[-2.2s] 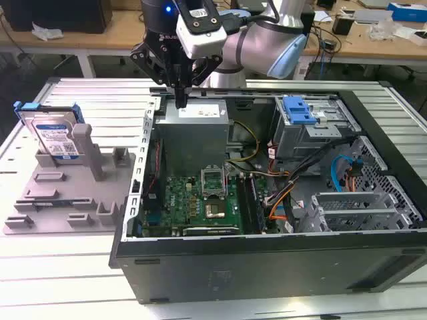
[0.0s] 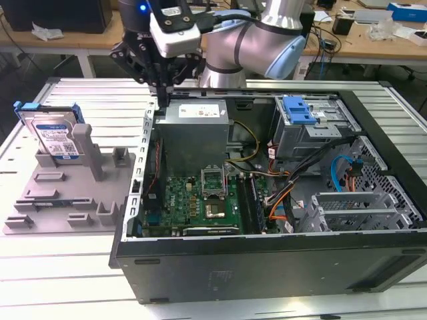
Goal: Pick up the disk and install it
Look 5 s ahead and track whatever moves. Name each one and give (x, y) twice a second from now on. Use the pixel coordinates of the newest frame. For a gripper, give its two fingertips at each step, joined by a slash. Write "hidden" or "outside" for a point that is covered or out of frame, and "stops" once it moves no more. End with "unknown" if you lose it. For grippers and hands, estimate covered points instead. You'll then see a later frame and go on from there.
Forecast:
gripper: (168, 105)/(168, 105) (149, 102)/(149, 102) (134, 100)/(133, 100) (117, 97)/(117, 97) (107, 95)/(107, 95) (95, 93)/(94, 93) (80, 90)/(80, 90) (67, 88)/(66, 88) (56, 87)/(55, 87) stops

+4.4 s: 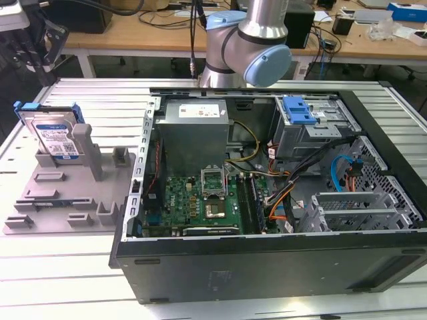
gripper: (55, 87)/(55, 87) (55, 87)/(55, 87) (55, 87)/(55, 87) (55, 87)/(54, 87) (54, 87)/(54, 87) (54, 87)/(53, 87) (52, 87)/(52, 88) (51, 88)/(51, 88) (57, 86)/(43, 90) (60, 84)/(38, 92) (58, 84)/(37, 93)

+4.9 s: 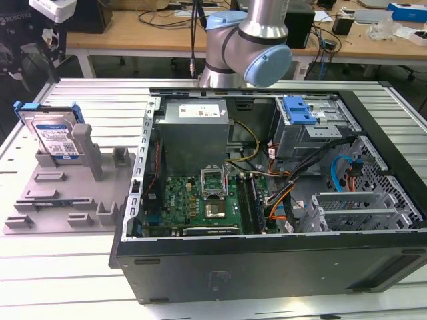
gripper: (59, 84)/(37, 93) (59, 82)/(35, 94) (58, 82)/(36, 94) (57, 81)/(36, 94) (56, 81)/(37, 94) (56, 81)/(37, 95) (56, 81)/(38, 95) (57, 83)/(41, 97) stops

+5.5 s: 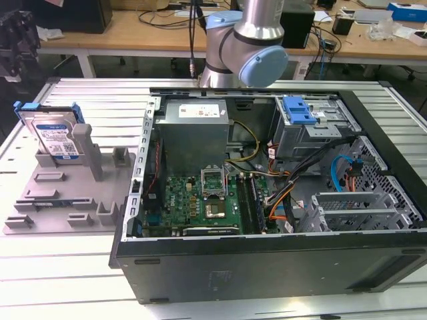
gripper: (43, 83)/(33, 97) (38, 82)/(29, 96) (37, 83)/(28, 97) (36, 85)/(27, 99) (35, 88)/(27, 102) (35, 88)/(26, 102) (36, 89)/(27, 103) (37, 90)/(27, 104) (38, 91)/(28, 105) (39, 92)/(28, 106) (40, 94)/(30, 108)

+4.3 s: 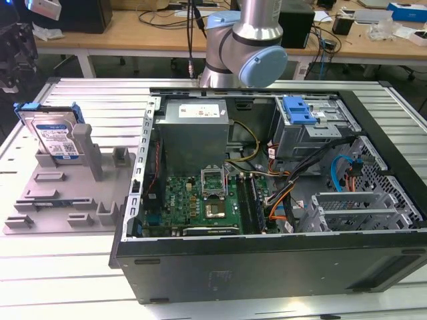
gripper: (38, 92)/(28, 106) (40, 93)/(29, 107) (40, 95)/(30, 109) (39, 96)/(29, 110) (40, 99)/(30, 113) (41, 101)/(31, 115) (41, 102)/(31, 116) (41, 103)/(32, 117) (42, 104)/(32, 119) stops

